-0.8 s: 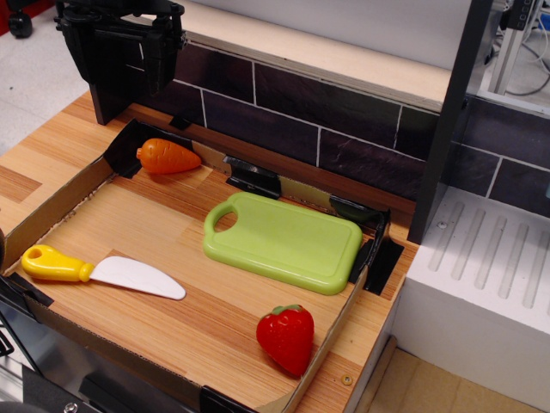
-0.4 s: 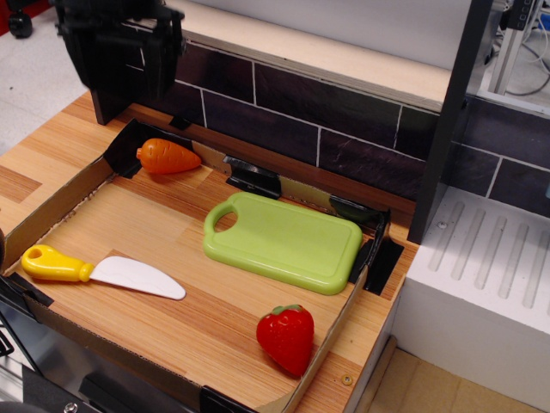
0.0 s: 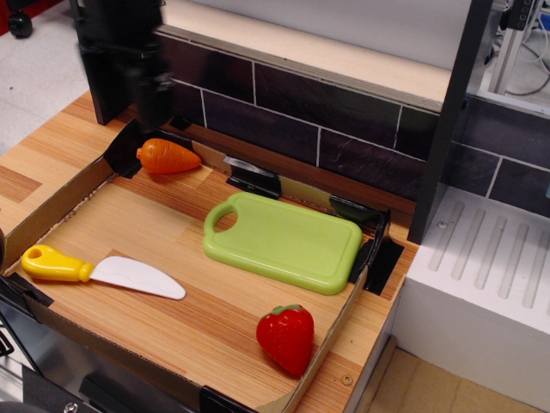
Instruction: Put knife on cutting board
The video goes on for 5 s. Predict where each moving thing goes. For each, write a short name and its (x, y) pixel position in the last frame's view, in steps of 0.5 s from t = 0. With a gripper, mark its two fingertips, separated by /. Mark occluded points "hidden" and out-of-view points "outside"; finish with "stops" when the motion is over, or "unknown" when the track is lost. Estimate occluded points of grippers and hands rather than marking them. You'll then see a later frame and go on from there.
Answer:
toy knife with yellow handle: (105, 272) (105, 272) (105, 272) (105, 272) (105, 272) (113, 258) (135, 245) (177, 230) (219, 216) (251, 211) (266, 212)
black robot gripper: (156, 126)/(123, 100) (69, 157)/(84, 128) (26, 198)/(57, 163) (25, 231)/(61, 190) (41, 262)/(78, 216) (67, 262)/(91, 230) (100, 257)/(115, 235) (143, 244)/(154, 223) (186, 231)/(194, 211) (220, 228)/(225, 207) (235, 235)/(242, 203)

